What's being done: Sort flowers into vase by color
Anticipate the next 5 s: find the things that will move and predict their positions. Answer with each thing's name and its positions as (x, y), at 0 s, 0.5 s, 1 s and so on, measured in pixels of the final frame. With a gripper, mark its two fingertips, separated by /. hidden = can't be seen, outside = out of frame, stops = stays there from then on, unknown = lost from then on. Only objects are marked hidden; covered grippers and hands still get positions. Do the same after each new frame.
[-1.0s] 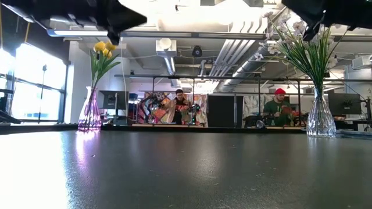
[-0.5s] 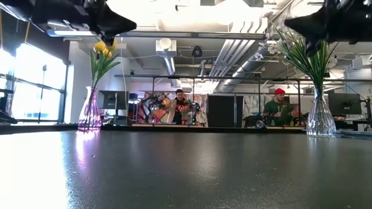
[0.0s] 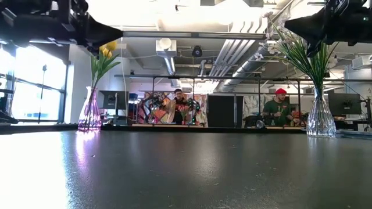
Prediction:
left gripper: (123, 34)/(96, 55) (110, 39)/(85, 60) (98, 43)/(75, 64) (96, 43)/(77, 67) (95, 42)/(77, 68) (96, 45)/(77, 69) (97, 48)/(77, 70) (98, 53)/(78, 72) (99, 56)/(78, 75) stops
right gripper: (285, 24)/(309, 57) (284, 30)/(308, 63) (284, 34)/(307, 67) (285, 31)/(308, 65) (285, 29)/(309, 64) (285, 38)/(309, 68) (287, 43)/(310, 71) (288, 49)/(311, 76) (288, 54)/(312, 81) stops

